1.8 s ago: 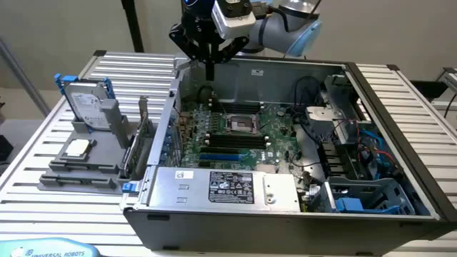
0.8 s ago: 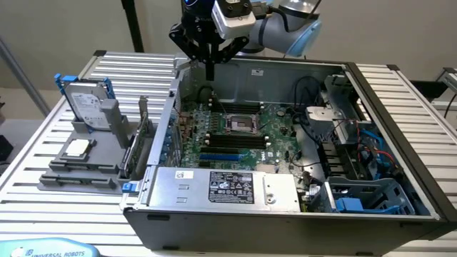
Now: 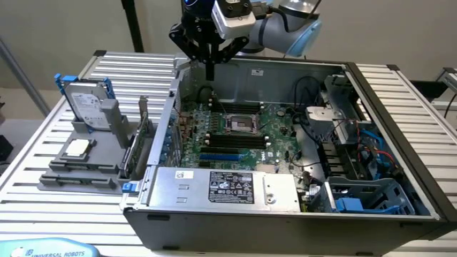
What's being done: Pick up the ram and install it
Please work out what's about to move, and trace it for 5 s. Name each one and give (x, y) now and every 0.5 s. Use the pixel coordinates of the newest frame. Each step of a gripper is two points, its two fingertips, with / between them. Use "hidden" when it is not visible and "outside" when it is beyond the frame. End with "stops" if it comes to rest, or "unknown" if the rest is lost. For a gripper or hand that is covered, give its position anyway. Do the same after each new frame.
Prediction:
gripper: (211, 77)/(211, 77) (208, 78)/(208, 78) (200, 80)/(200, 80) (191, 82)/(190, 82) (179, 85)/(179, 85) (167, 87)/(167, 87) (154, 89)/(154, 89) (141, 91)/(140, 91) (127, 94)/(127, 94) (112, 96)/(112, 96) (98, 98)/(98, 98)

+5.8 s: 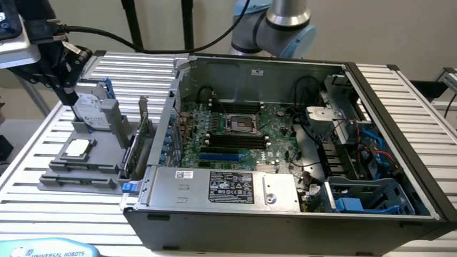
gripper: (73, 100)/(73, 100) (59, 100)/(58, 100) (44, 100)/(44, 100) (34, 100)/(34, 100) stops

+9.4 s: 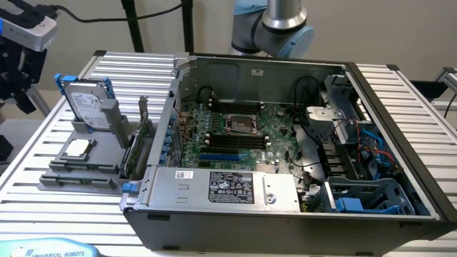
gripper: (29, 108)/(29, 108) (29, 109)/(28, 109) (29, 109)/(28, 110) (29, 110)/(28, 111) (29, 112)/(29, 112) (29, 113)/(29, 113) (31, 114)/(30, 115) (36, 117)/(35, 117) (41, 121)/(41, 121) (44, 126)/(44, 127) (46, 132)/(46, 132)

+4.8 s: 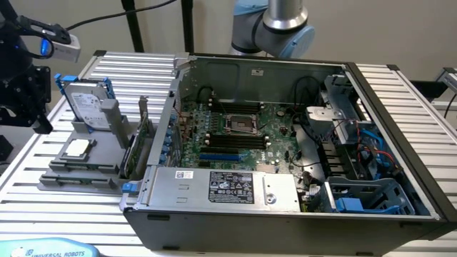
gripper: (45, 130)/(45, 130) (47, 135)/(47, 136) (51, 138)/(47, 144) (55, 139)/(47, 151) (57, 142)/(50, 155) (60, 146)/(52, 158) (62, 149)/(55, 161) (64, 152)/(57, 164) (67, 155)/(60, 167) (69, 158)/(63, 170) (72, 160)/(65, 172)

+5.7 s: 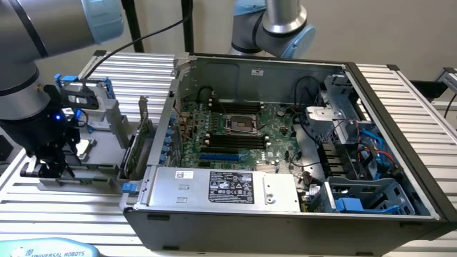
gripper: (74, 165)/(68, 177) (76, 168)/(70, 180) (78, 171)/(72, 183) stops

